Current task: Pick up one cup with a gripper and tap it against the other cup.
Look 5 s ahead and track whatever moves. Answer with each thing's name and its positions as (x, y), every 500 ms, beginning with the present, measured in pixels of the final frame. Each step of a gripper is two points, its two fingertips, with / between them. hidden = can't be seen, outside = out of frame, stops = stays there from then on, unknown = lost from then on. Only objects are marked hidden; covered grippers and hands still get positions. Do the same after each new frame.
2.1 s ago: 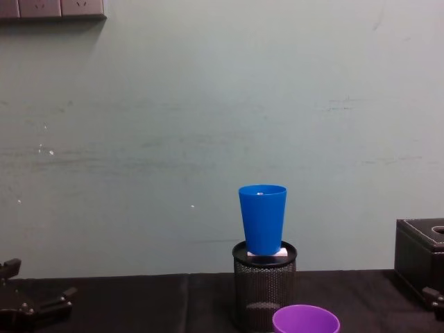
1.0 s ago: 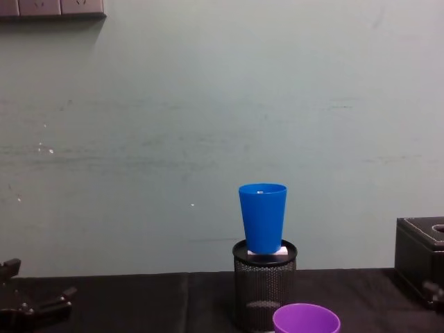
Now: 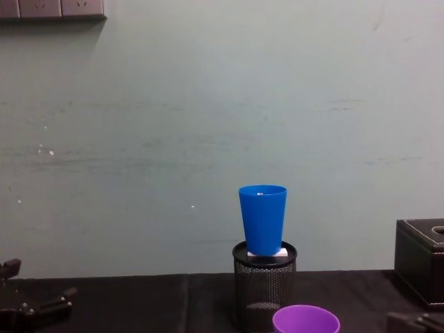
purple plastic cup: (305, 332) (305, 332) (305, 332) (305, 332) (304, 332) (296, 294) (292, 241) (291, 233) stops
right gripper: (340, 332)/(390, 321) (303, 332)/(354, 319) (276, 332)/(326, 314) (268, 332)/(313, 309) (272, 332)/(310, 310) (265, 282)/(303, 259) (259, 225)/(297, 204) (257, 215)/(296, 195) stops

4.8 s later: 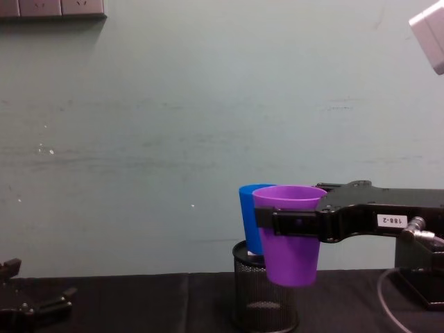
purple plastic cup: (290, 234) (290, 234) (290, 234) (289, 234) (282, 233) (273, 219) (272, 207) (272, 200) (271, 195) (271, 189) (270, 190)
right gripper: (257, 216)/(296, 196) (257, 216)/(296, 196) (257, 216)/(296, 196) (255, 217)/(294, 197) (249, 216)/(288, 197) (242, 203)/(281, 186) (243, 192)/(280, 177) (243, 185)/(279, 171) (242, 179)/(278, 166) (242, 173)/(277, 161) (242, 174)/(277, 162)

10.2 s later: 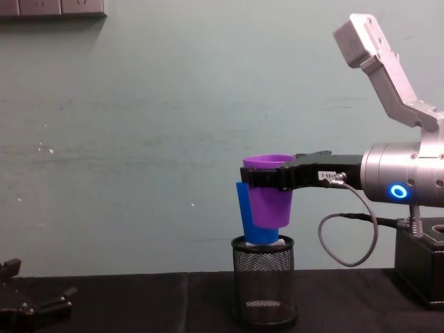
purple plastic cup: (269, 191) (269, 191) (269, 191) (269, 191) (268, 192) (272, 211) (285, 258) (291, 301) (290, 318) (288, 325) (286, 332)
right gripper: (241, 174)/(277, 162) (241, 174)/(277, 162) (241, 174)/(277, 162) (241, 174)/(277, 162) (240, 176)/(276, 164) (242, 194)/(281, 179) (252, 241)/(295, 221) (258, 286)/(301, 264) (256, 308)/(300, 284) (253, 319)/(299, 294) (250, 331)/(297, 305)

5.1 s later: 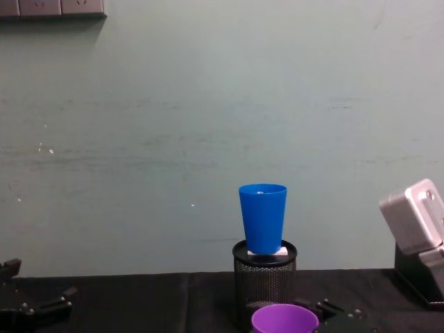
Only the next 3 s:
right gripper: (250, 332)/(297, 307) (246, 321)/(296, 287) (300, 273)/(357, 253) (346, 280)/(408, 266) (354, 284)/(417, 272) stops

